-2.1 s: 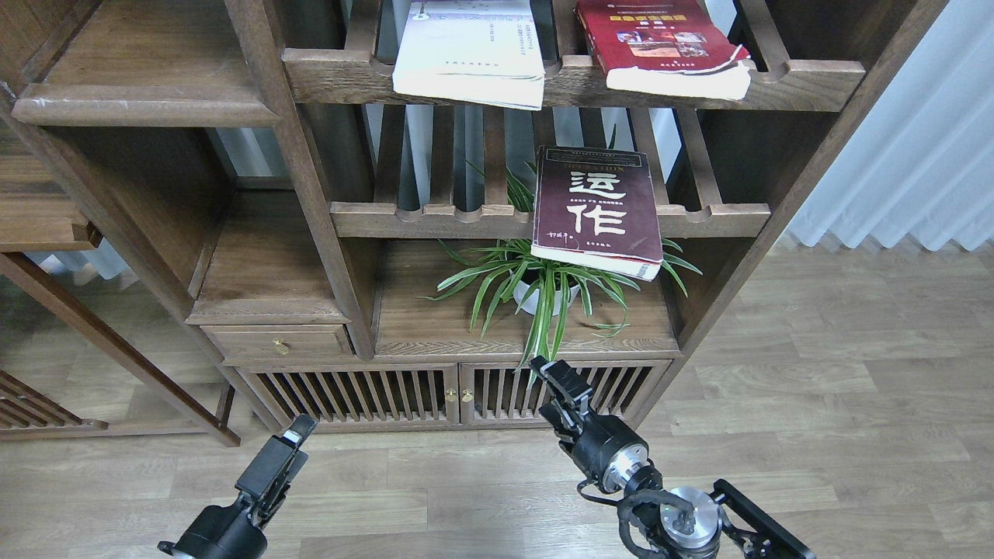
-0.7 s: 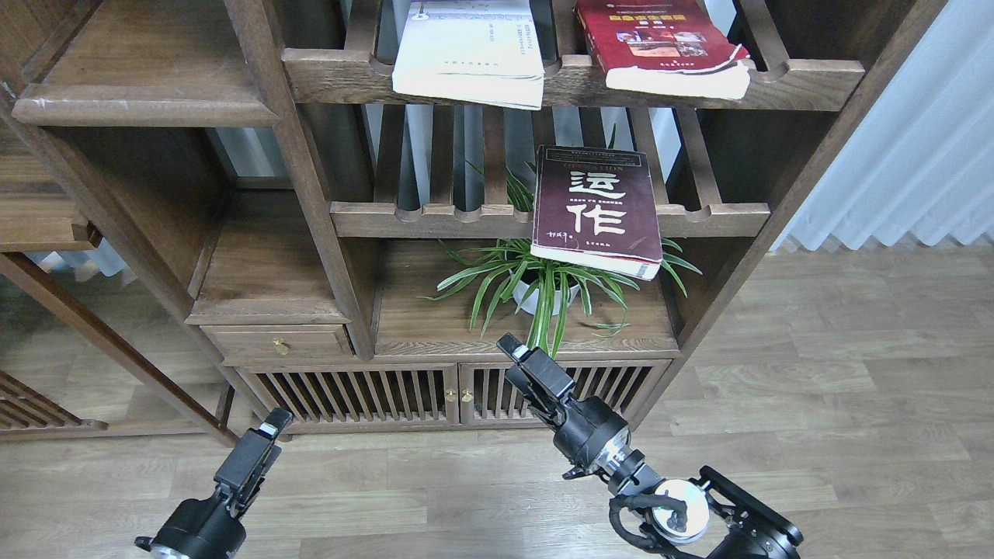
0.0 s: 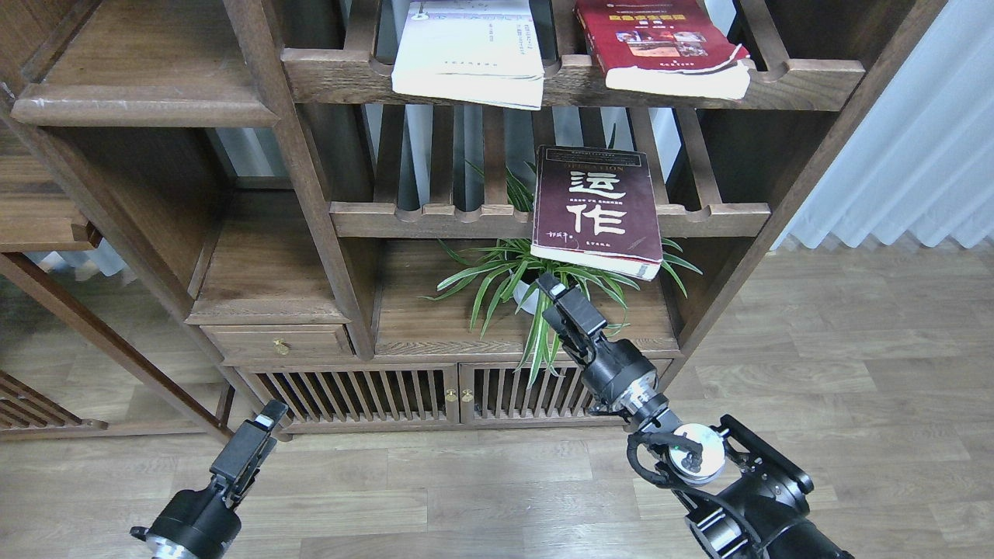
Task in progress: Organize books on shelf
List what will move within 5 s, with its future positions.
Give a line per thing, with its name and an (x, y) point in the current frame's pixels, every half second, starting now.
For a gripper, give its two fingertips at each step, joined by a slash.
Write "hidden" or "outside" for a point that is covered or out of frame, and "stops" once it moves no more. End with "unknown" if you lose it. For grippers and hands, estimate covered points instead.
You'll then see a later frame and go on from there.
maroon book with white characters: (596, 210) (596, 210) (596, 210) (596, 204) (559, 264) (519, 340) (471, 411) (452, 436) (438, 455) (441, 454) (419, 447)
robot's left gripper: (258, 398)/(319, 435) (223, 374)/(287, 410) (199, 356)/(265, 392) (200, 361)/(265, 395) (202, 375)/(264, 410) (238, 406)/(297, 439) (286, 421)/(347, 447) (338, 413)/(397, 436) (386, 431)/(422, 448) (407, 437)/(418, 442) (393, 428)/(398, 430)
robot's right gripper: (567, 279)/(516, 316) (588, 239)/(536, 273) (597, 240)/(590, 243) (600, 229)/(597, 230) (569, 266)/(566, 266) (531, 367)/(528, 368) (488, 432)/(486, 434) (469, 460)/(466, 462) (457, 474)/(455, 477) (454, 477)/(452, 480) (484, 456)/(437, 512)

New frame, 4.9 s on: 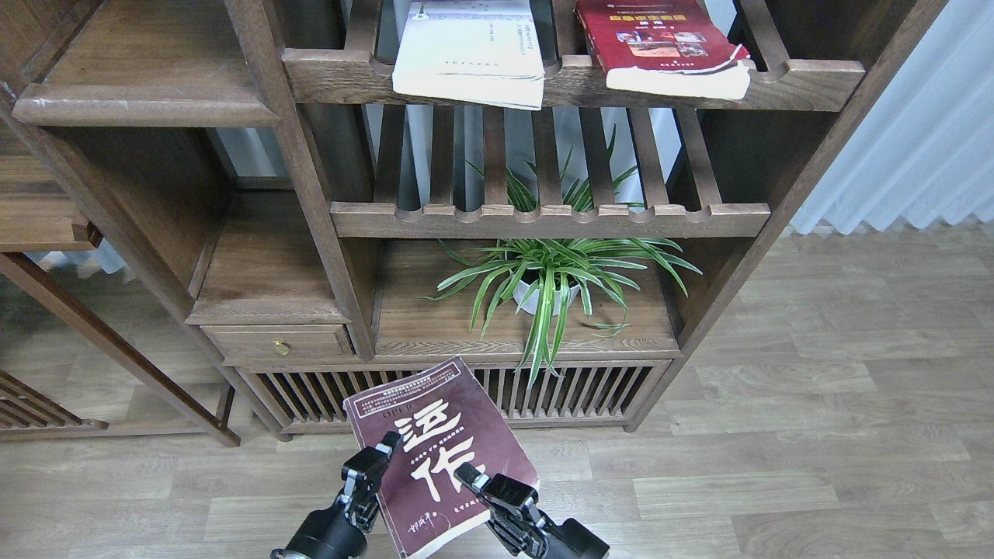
maroon book with white characters: (440, 455) (325, 412) (225, 328) (88, 177) (8, 46) (23, 3) hidden hidden (109, 0) (111, 4) (160, 22)
robot's left gripper: (405, 433)/(410, 435) (308, 393)/(313, 395) (205, 303)/(212, 306) (42, 150)/(53, 156) outside outside outside outside outside outside outside
robot's right gripper: (487, 453)/(441, 504) (490, 447)/(443, 504) (508, 432)/(460, 484) stops

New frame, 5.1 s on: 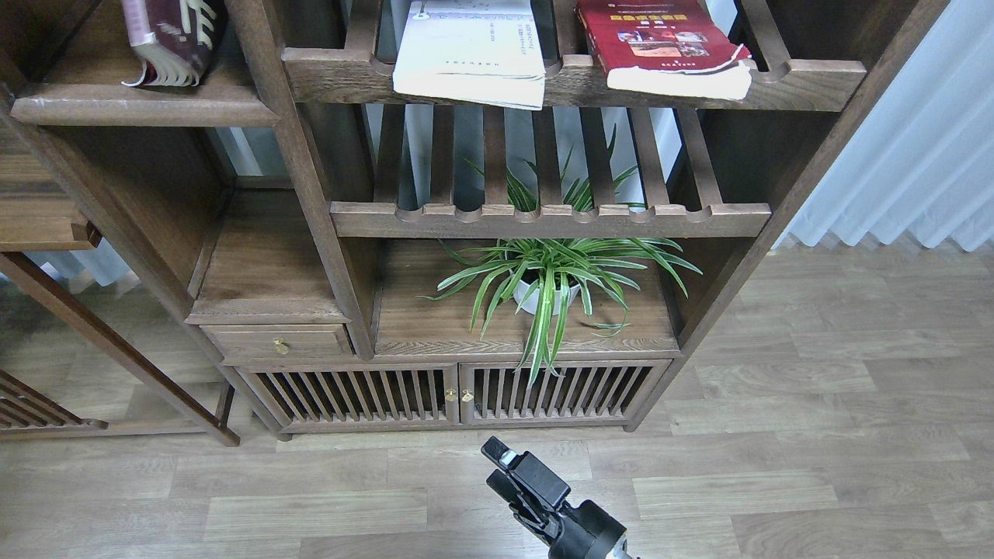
red book: (660, 39) (660, 39) (660, 39) (660, 39) (660, 39) (660, 39) (660, 39) (660, 39) (672, 72) (695, 135) (594, 282)
robot's left gripper: outside outside outside (74, 33)/(130, 115) (134, 234)/(192, 297) (130, 246)/(190, 307) (125, 252)/(187, 311) (127, 251)/(189, 310) (124, 251)/(187, 310) (139, 266)/(210, 314) (281, 338)/(342, 376)
robot's right gripper: (510, 436)/(462, 488) (510, 435)/(462, 487) (529, 415)/(479, 463) (554, 355)/(499, 397) (574, 229)/(511, 272) (609, 110)/(540, 149) (675, 74)/(602, 103) (696, 62)/(654, 74) (688, 74)/(684, 74) (714, 163)/(711, 163) (619, 320)/(615, 320)

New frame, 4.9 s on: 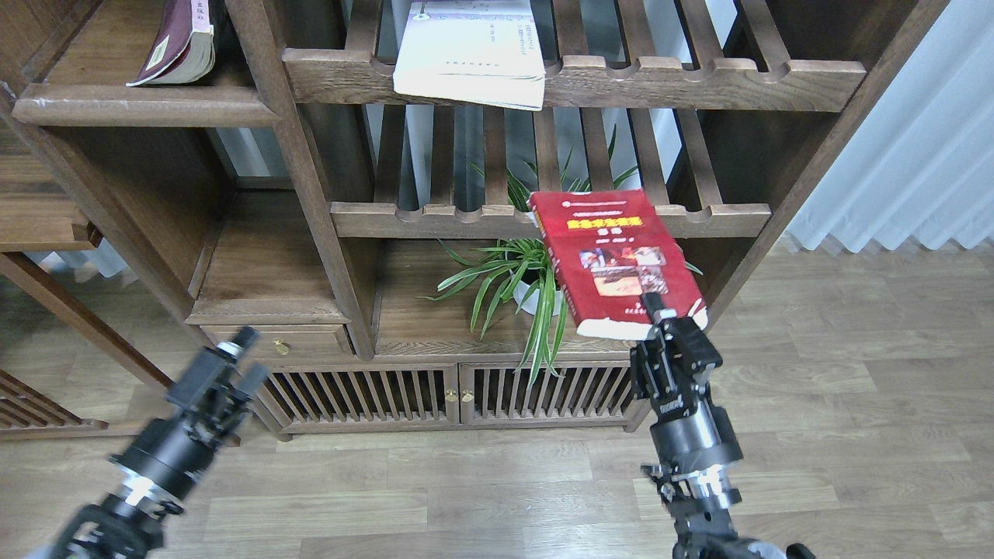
red book: (615, 262) (532, 340) (501, 381) (480, 404) (458, 427) (434, 416) (271, 334) (141, 238) (32, 133) (8, 19) hidden
robot's left gripper: (251, 328)/(314, 367) (322, 356)/(383, 388) (360, 372)/(420, 403) (414, 395)/(454, 422) (450, 416)/(456, 420) (437, 402)/(442, 405) (266, 319)/(273, 325) (139, 230)/(151, 241) outside/(7, 119) outside outside
robot's right gripper: (636, 301)/(632, 302) (551, 378)/(548, 380) (530, 406)/(527, 408) (496, 432)/(492, 435) (487, 440)/(482, 445) (519, 430)/(465, 477) (521, 429)/(467, 477) (529, 426)/(474, 472) (532, 424)/(477, 469) (538, 419)/(484, 462) (543, 411)/(488, 454)

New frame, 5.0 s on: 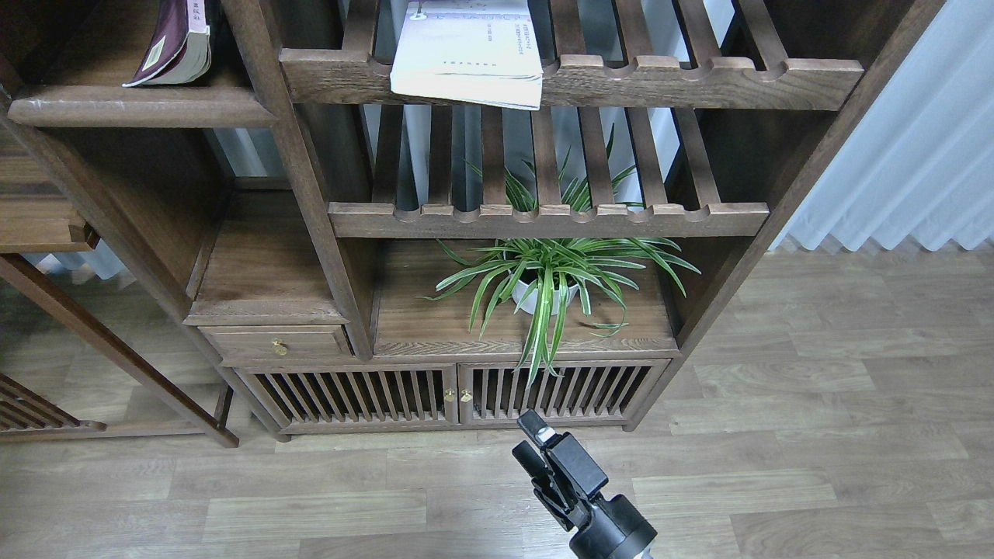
robot's left gripper: outside outside outside outside outside (86, 90)/(135, 152) (123, 185)/(177, 239) (98, 231)/(156, 280) (87, 230)/(149, 281) (77, 220)/(141, 271) (72, 216)/(139, 269)
robot's right gripper: (544, 411)/(489, 454) (544, 411)/(489, 453) (543, 411)/(488, 454) (545, 410)/(489, 454) (544, 406)/(487, 450) (530, 341)/(473, 388) (496, 247)/(439, 305) (501, 134)/(443, 189) (490, 71)/(429, 126) (504, 48)/(464, 75) (489, 59)/(485, 61)

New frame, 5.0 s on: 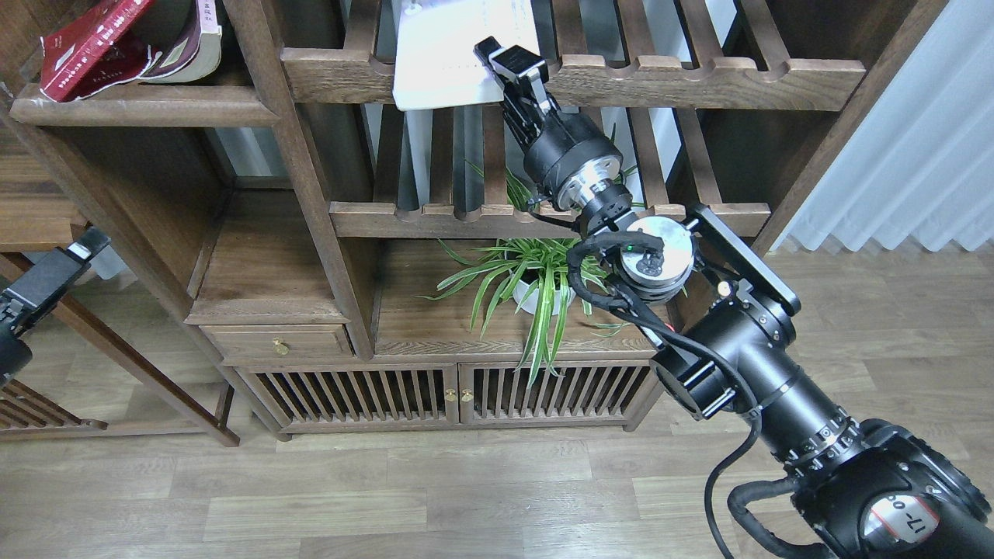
white book: (464, 33) (417, 45) (425, 126) (459, 243) (475, 326) (429, 371) (415, 371) (317, 297) (128, 182) (34, 78) hidden
robot's left gripper: (72, 216)/(139, 269) (145, 227)/(219, 272) (230, 270)/(294, 308) (291, 298)/(349, 338) (355, 325)/(408, 372) (394, 339)/(421, 361) (425, 346)/(426, 348) (308, 265)/(309, 265) (95, 134)/(98, 135) outside outside
robot's right gripper: (489, 59)/(485, 61) (446, 87)/(441, 90) (457, 173)/(453, 176) (492, 291)/(488, 294) (503, 357)/(499, 360) (450, 397)/(446, 401) (456, 402)/(435, 425) (483, 389)/(430, 448) stops

